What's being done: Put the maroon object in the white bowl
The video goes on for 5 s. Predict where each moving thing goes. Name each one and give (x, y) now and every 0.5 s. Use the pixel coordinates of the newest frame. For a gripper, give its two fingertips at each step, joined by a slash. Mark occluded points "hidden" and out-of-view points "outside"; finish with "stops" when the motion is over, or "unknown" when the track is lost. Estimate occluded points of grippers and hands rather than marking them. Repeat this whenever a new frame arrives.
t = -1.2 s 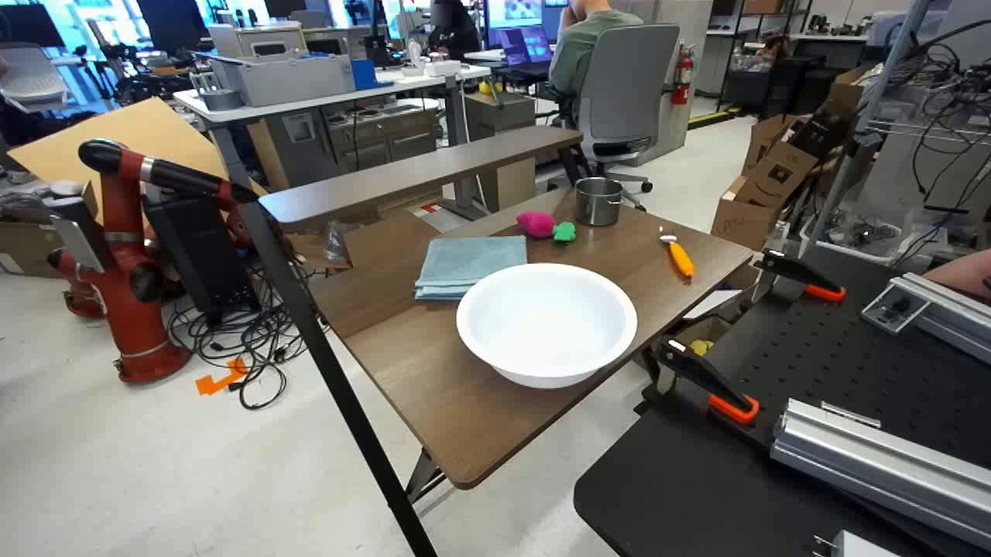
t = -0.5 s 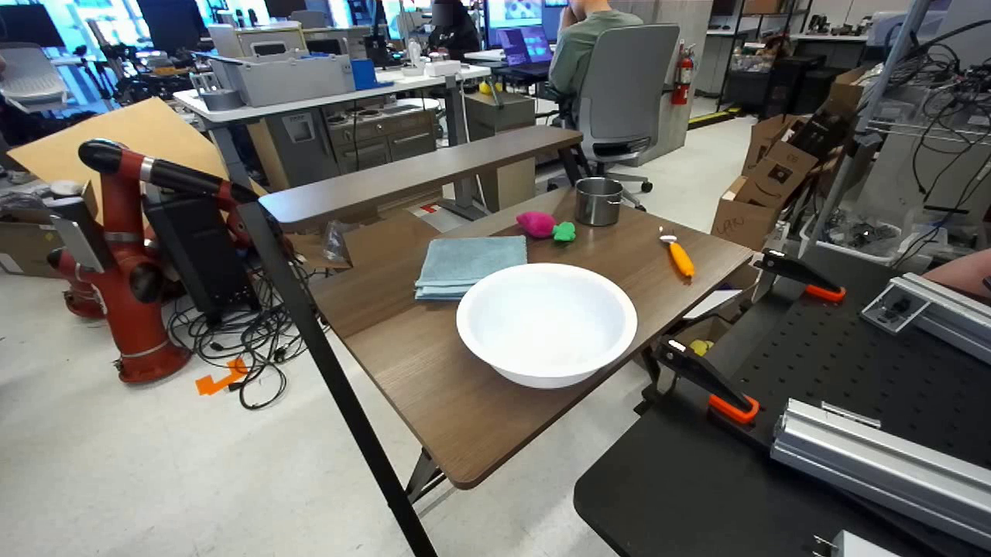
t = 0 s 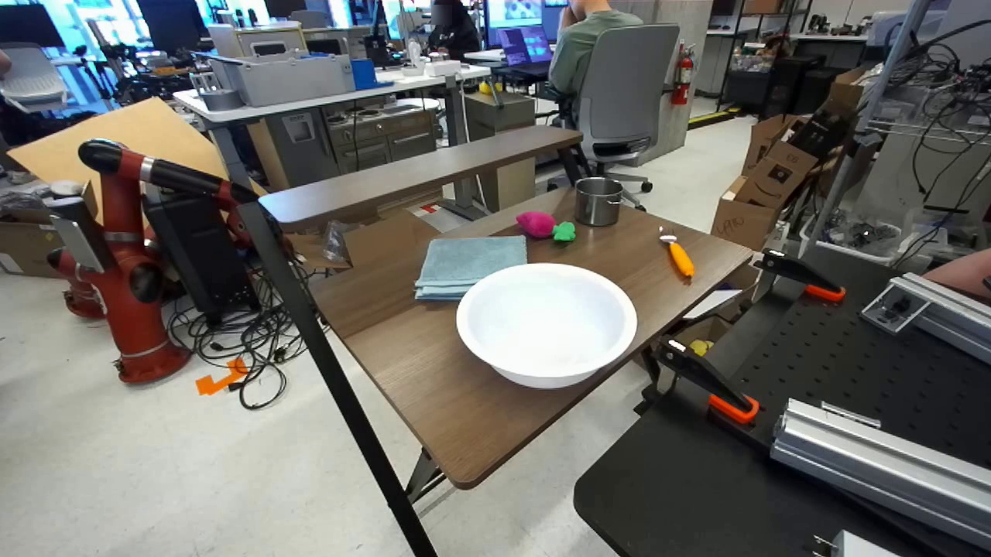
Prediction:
gripper: outside outside outside (713, 56)/(659, 66) (647, 114)/(594, 127) (645, 112)/(592, 126) (620, 139)/(567, 148) (589, 178)/(538, 185) (582, 213)/(535, 217) (576, 219)/(531, 220) (567, 232)/(541, 232)

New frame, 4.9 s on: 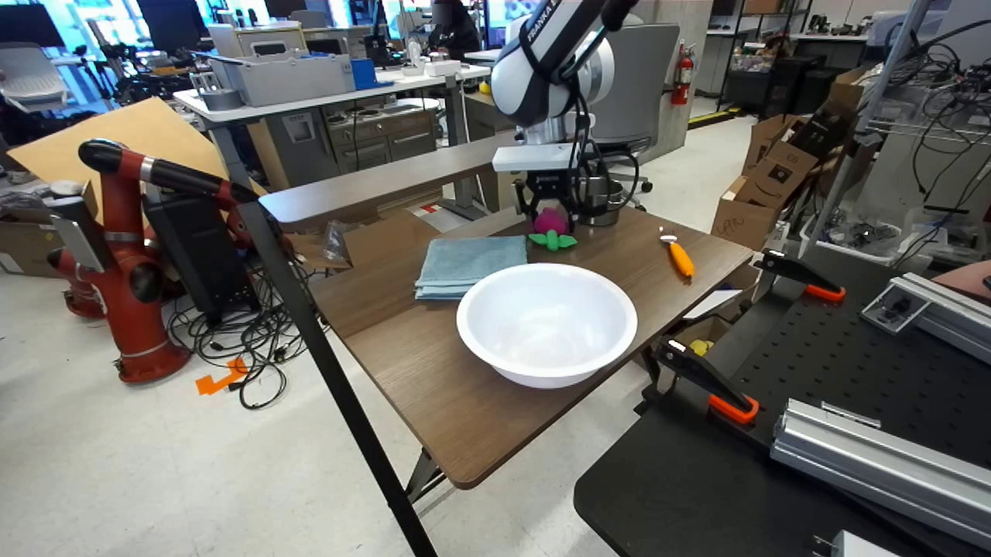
maroon plush radish with green leaves: (551, 227) (541, 223) (532, 214) (525, 203) (523, 228) (526, 254) (528, 277) (541, 302) (546, 326) (534, 333) (532, 333)
gripper: (572, 230)/(540, 231) (553, 230)/(543, 230) (537, 214)/(529, 214) (530, 203)/(521, 205) (524, 231)/(515, 235) (524, 253)/(515, 258) (523, 275)/(514, 281) (536, 300)/(527, 306) (547, 315)/(527, 331) (548, 291)/(502, 330) (544, 236)/(489, 275)

